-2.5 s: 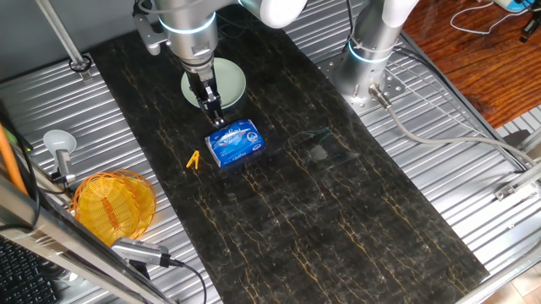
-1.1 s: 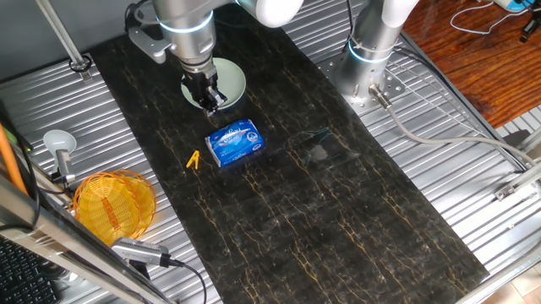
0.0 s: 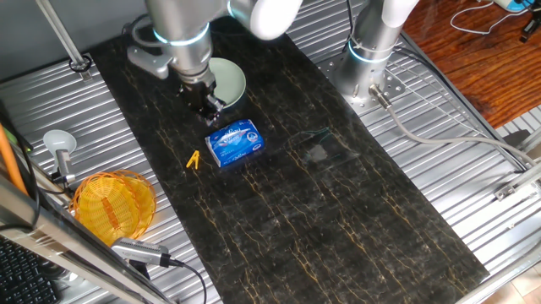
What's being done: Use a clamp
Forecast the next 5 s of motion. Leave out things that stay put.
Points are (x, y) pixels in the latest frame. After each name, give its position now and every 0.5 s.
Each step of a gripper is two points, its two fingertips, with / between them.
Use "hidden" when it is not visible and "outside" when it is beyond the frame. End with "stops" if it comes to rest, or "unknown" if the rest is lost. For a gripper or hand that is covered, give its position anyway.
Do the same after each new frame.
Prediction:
gripper: (207, 122)/(205, 122) (194, 143)/(182, 139) (184, 158)/(170, 153) (193, 160)/(174, 154) (193, 159)/(174, 155) (193, 160)/(174, 155) (200, 163)/(181, 157) (200, 166)/(182, 161) (201, 168)/(182, 163) (202, 169)/(183, 164) (200, 168)/(187, 165)

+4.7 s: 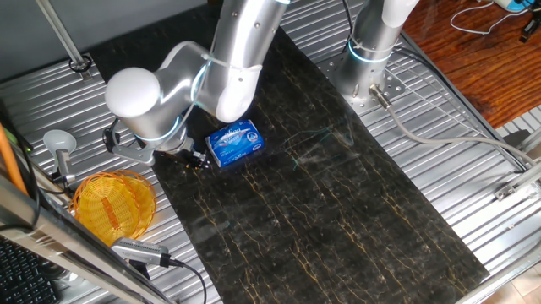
yellow clothespin: (194, 160) (194, 160) (194, 160) hidden hidden hidden (179, 137) (178, 124) (184, 117) (188, 115) (193, 114)
gripper: (202, 168)/(185, 164) (200, 169)/(187, 165) (200, 169)/(188, 166) (198, 169)/(190, 166) (195, 166)/(191, 165) (184, 154)/(181, 154) (179, 141)/(175, 139) (177, 128)/(173, 126) (187, 123)/(184, 122) (193, 123)/(190, 121) (195, 120)/(192, 117)

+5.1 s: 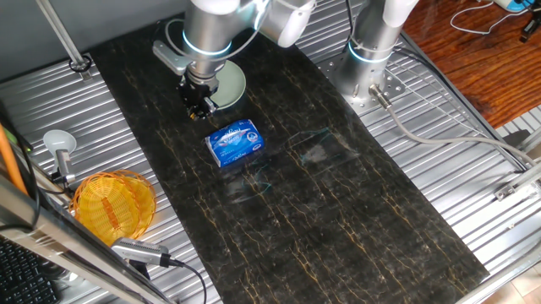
yellow clothespin: (194, 113) (193, 112) (192, 111) (192, 111) (190, 111) (188, 110) (187, 106) (185, 104) stops
gripper: (195, 120)/(192, 117) (194, 120)/(192, 117) (195, 117)/(193, 114) (193, 116)/(190, 114) (192, 116)/(190, 113) (189, 116)/(186, 113) (188, 110)/(185, 108) stops

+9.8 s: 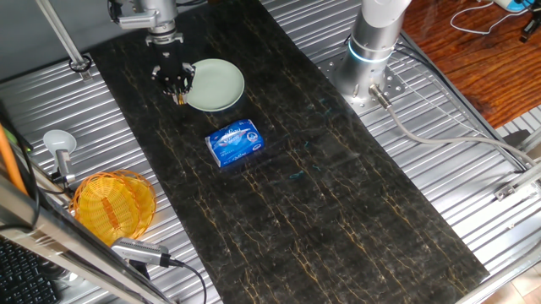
gripper: (184, 105)/(181, 105) (184, 105)/(181, 106) (185, 105)/(182, 106) (185, 106)/(182, 106) (186, 106)/(180, 106) (187, 106)/(180, 106) (189, 105)/(178, 107) (190, 100)/(177, 102) (193, 101)/(175, 101) (191, 123)/(183, 121) (194, 133)/(194, 133)

